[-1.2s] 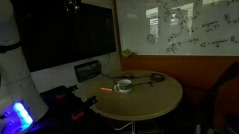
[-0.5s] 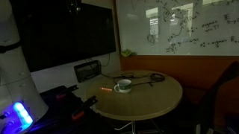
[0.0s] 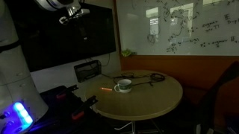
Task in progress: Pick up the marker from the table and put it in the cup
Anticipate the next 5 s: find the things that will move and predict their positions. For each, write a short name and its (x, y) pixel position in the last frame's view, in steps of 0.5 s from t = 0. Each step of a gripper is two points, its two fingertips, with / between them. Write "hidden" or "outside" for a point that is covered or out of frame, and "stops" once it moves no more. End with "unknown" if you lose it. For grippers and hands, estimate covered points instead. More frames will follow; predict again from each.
gripper: (88, 43)/(87, 41) (96, 56)/(98, 54) (97, 58)/(100, 55) (96, 60)/(100, 57) (98, 70)/(102, 67) (102, 81)/(106, 78) (104, 83)/(108, 80) (104, 83)/(108, 80) (104, 87)/(108, 84) (106, 89)/(109, 87) (108, 89)/(109, 88)

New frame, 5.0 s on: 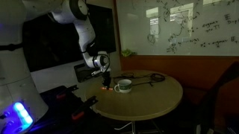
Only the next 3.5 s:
orange marker: (107, 89) (109, 84) (115, 79) (120, 77) (125, 76) (127, 77) (126, 83) (126, 83)
gripper: (108, 89)/(109, 88) (110, 85)/(111, 85) (115, 79)/(116, 78) (124, 76)/(124, 75) (129, 74)/(130, 73) (128, 77)/(128, 76) (125, 79)/(127, 77) (122, 77)/(126, 75)

